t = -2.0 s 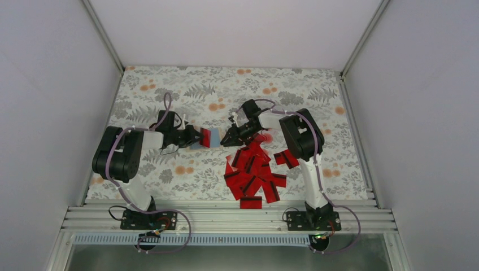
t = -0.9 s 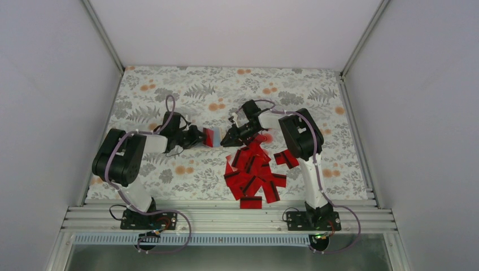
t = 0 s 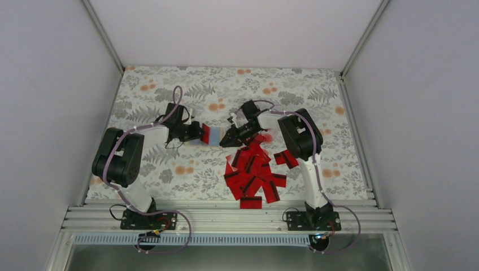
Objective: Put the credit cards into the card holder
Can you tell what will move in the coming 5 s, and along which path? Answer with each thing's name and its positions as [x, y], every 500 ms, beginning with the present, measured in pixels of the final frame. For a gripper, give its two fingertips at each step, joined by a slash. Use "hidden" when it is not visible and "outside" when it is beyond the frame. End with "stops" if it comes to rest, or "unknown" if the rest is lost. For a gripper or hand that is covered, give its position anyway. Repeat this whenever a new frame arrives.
light blue card holder: [206, 136] [205, 136] [205, 135] [199, 136] [191, 137] [187, 136] [184, 136] stops
red credit card with black stripe: [205, 134] [206, 134] [206, 135] [199, 134] [191, 134] [187, 133] [184, 133] stops
robot's left gripper: [204, 133]/[204, 133] [206, 134]/[206, 134] [205, 140]/[208, 139] [198, 138]/[208, 135] [190, 137]/[209, 135] [185, 135]/[204, 135] [180, 136]/[200, 137] [171, 137]/[192, 138] [163, 138]/[182, 136] [173, 123]/[185, 123] [180, 116]/[189, 117]
robot's right gripper: [220, 145]/[222, 146] [220, 145]/[222, 147] [220, 146]/[222, 147] [219, 146]/[221, 147] [219, 146]/[221, 147] [219, 145]/[221, 147] [217, 139]/[219, 140] [215, 135]/[217, 136] [208, 122]/[210, 123] [209, 135]/[211, 135] [219, 141]/[220, 142]

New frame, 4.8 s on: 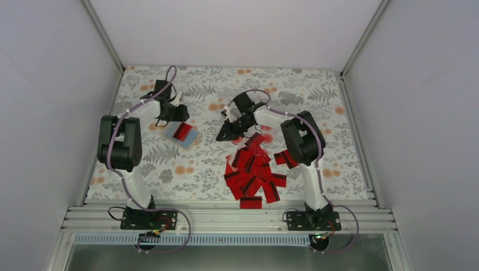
light blue card holder: [182, 134] [182, 134] [182, 135] [182, 137] [182, 139] [184, 141] [184, 142] [185, 142] [185, 142] [187, 144] [189, 145]
red credit card with black stripe: [182, 132] [182, 132] [182, 132] [183, 135] [185, 137] [185, 139] [186, 140] [186, 140] [187, 141] [189, 143] [191, 147]
robot's left gripper: [179, 117]/[188, 117] [182, 118]/[190, 118] [182, 121]/[190, 121] [182, 124]/[191, 124] [185, 125]/[193, 126] [188, 128]/[197, 129] [192, 126]/[204, 128] [183, 127]/[196, 129] [184, 131]/[197, 133] [190, 132]/[202, 134] [192, 137]/[204, 140]

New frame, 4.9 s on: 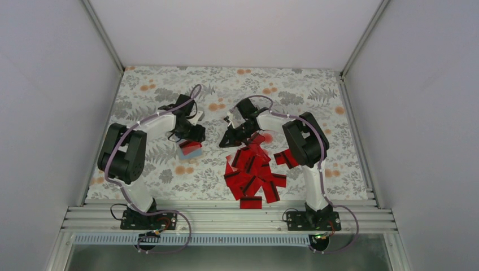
light blue card holder: [189, 145] [189, 147] [190, 147] [190, 147] [191, 147] [200, 147] [212, 144] stops
red credit card with black stripe: [191, 147] [192, 150] [192, 150] [191, 150] [192, 150] [201, 149] [214, 145] stops
robot's left gripper: [192, 136]/[205, 139] [192, 138]/[206, 141] [166, 154]/[179, 153] [164, 162]/[174, 160] [168, 160]/[177, 157] [181, 161]/[190, 158] [206, 160]/[214, 157] [204, 159]/[214, 157] [206, 129]/[217, 129] [208, 132]/[217, 133] [210, 133]/[219, 134]
robot's right gripper: [220, 146]/[222, 146] [219, 144]/[220, 144] [208, 145]/[210, 145] [205, 148]/[206, 148] [203, 151]/[204, 151] [210, 149]/[211, 149] [230, 138]/[230, 138] [235, 140]/[236, 140] [230, 144]/[232, 145] [231, 146]/[233, 147] [232, 148]/[234, 149]

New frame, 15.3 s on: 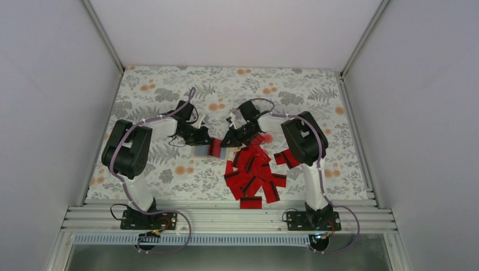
robot's left gripper: [211, 143]/[212, 143] [212, 143]/[212, 143] [212, 143]/[212, 143] [215, 143]/[215, 143] [217, 144]/[218, 144] [209, 146]/[219, 144] [205, 143]/[215, 142] [209, 147]/[211, 147] [209, 153]/[209, 153] stops
robot's right gripper: [222, 146]/[224, 146] [224, 140]/[227, 141] [232, 145]/[235, 145] [230, 145]/[231, 146] [230, 145]/[231, 146] [230, 144]/[231, 144] [229, 137]/[231, 138] [219, 139]/[224, 140] [219, 151]/[224, 152] stops

